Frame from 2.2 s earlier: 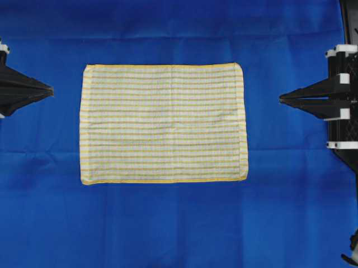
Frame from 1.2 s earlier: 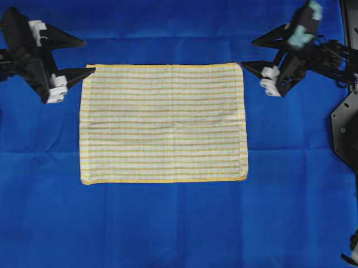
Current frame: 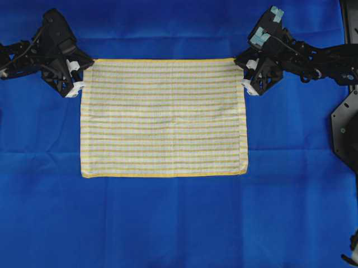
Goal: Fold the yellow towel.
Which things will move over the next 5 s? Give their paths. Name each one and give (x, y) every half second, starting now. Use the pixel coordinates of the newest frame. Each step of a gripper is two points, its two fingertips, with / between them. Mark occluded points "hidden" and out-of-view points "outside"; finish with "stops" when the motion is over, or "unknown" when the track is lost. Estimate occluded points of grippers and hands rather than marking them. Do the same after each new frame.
yellow checked towel: (164, 118) (164, 113) (164, 114) (164, 131) (164, 139) (163, 143) (164, 144) (164, 144) (164, 145) (164, 143) (164, 138)
robot's left gripper: (90, 61)/(91, 63) (91, 53)/(93, 56) (92, 60)/(93, 63) (89, 99)/(89, 103) (83, 142)/(82, 146) (82, 149)/(82, 153) (86, 138)/(84, 168) (89, 106)/(92, 132) (87, 101)/(92, 126) (88, 104)/(93, 126) (88, 115)/(89, 118)
robot's right gripper: (237, 61)/(241, 57) (240, 54)/(244, 50) (241, 58)/(245, 54) (243, 98)/(246, 93) (245, 142)/(246, 136) (246, 150)/(247, 144) (240, 165)/(245, 134) (238, 129)/(248, 102) (239, 119)/(252, 95) (236, 121)/(249, 99) (241, 115)/(243, 111)

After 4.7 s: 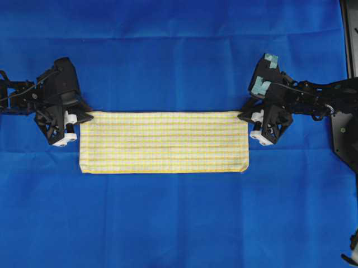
yellow checked towel: (164, 142) (164, 135) (163, 127) (167, 117) (171, 107) (181, 97) (195, 93) (206, 97) (213, 99) (214, 100) (195, 111)
robot's left gripper: (87, 110)/(90, 119) (88, 115)/(88, 118) (88, 106)/(88, 109) (81, 104)/(81, 107) (96, 137)/(96, 140) (147, 154)/(146, 158) (191, 169)/(190, 173) (216, 174)/(216, 178) (233, 177)/(233, 181) (225, 178)/(224, 182) (189, 184)/(189, 187)
robot's right gripper: (240, 117)/(245, 107) (241, 114)/(243, 110) (244, 104)/(245, 100) (243, 98)/(245, 93) (230, 54)/(233, 50) (211, 20)/(214, 17) (203, 7)/(206, 3) (200, 5)/(203, 1) (221, 10)/(224, 6) (216, 17)/(219, 14) (179, 23)/(182, 20)

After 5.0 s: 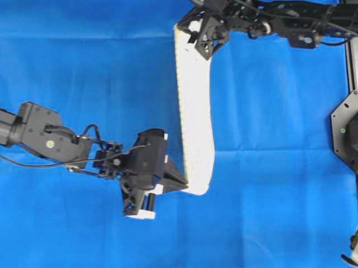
yellow checked towel: (195, 112) (180, 114) (174, 117) (170, 121) (169, 121) (169, 121) (169, 121) (169, 121) (169, 118) (169, 113) (169, 108)
robot's left gripper: (189, 184)/(188, 187) (169, 188)/(169, 192) (168, 176)/(165, 197) (151, 157)/(149, 179) (131, 120)/(130, 146) (130, 105)/(131, 132) (135, 45)/(147, 74) (138, 25)/(153, 49) (144, 33)/(147, 37) (146, 33)/(147, 35) (147, 22)/(149, 25)
robot's right gripper: (178, 24)/(181, 20) (160, 29)/(163, 25) (156, 36)/(164, 24) (159, 40)/(174, 17) (194, 70)/(206, 42) (201, 82)/(211, 53) (190, 44)/(207, 21) (186, 46)/(204, 27) (190, 42)/(194, 38) (192, 42)/(195, 39) (193, 34)/(197, 31)

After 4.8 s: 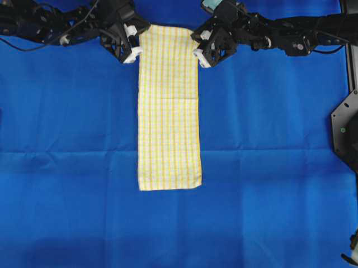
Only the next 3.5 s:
yellow checked towel: (169, 108) (169, 108) (169, 131) (169, 141) (168, 147) stops
robot's left gripper: (148, 23)/(149, 26) (148, 22)/(149, 25) (146, 77)/(147, 80) (145, 130)/(145, 133) (147, 154)/(147, 157) (150, 159)/(150, 163) (146, 148)/(144, 173) (111, 136)/(106, 163)
robot's right gripper: (193, 35)/(197, 32) (194, 34)/(197, 31) (194, 80)/(197, 76) (194, 132)/(196, 127) (194, 154)/(196, 149) (193, 162)/(194, 157) (189, 179)/(195, 148) (228, 170)/(227, 136)

